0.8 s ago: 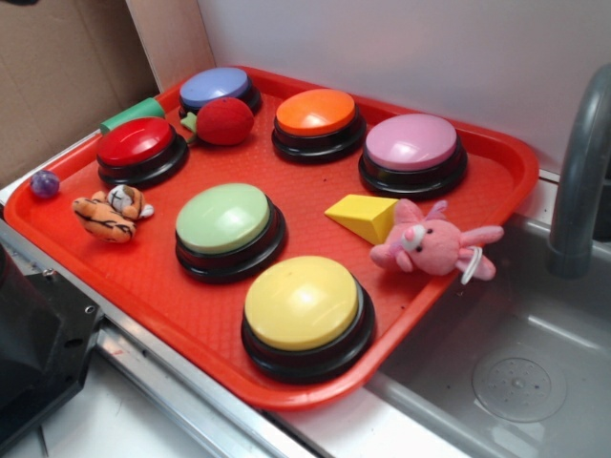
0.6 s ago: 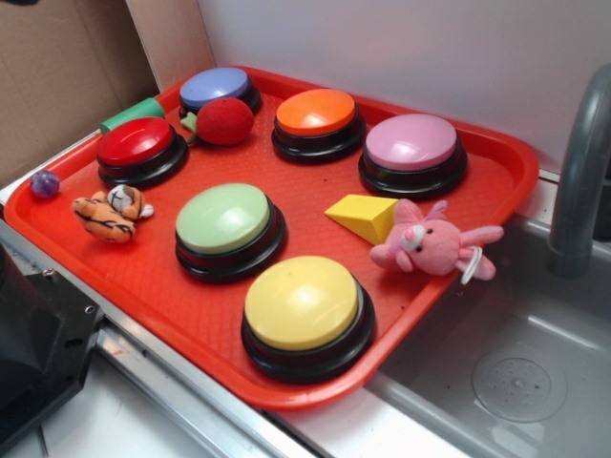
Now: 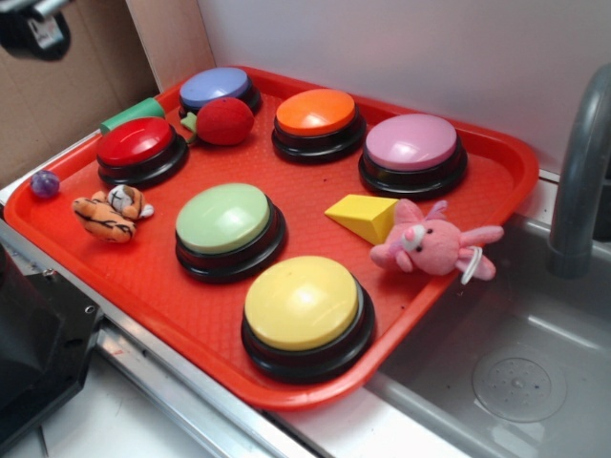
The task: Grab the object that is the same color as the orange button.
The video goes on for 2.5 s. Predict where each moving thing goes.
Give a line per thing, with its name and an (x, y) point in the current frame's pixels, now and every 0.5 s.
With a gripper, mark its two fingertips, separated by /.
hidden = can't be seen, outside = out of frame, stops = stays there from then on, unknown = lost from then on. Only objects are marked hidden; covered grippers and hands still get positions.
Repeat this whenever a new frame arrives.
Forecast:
orange plush tiger: (112, 214) (112, 214) (112, 213) (113, 212) (110, 215) (104, 197)
robot's right gripper: outside/(53, 57) (32, 136)/(96, 134) (56, 182)/(121, 181) (71, 210)/(132, 206) (93, 224)/(140, 221) (97, 221)/(133, 221)

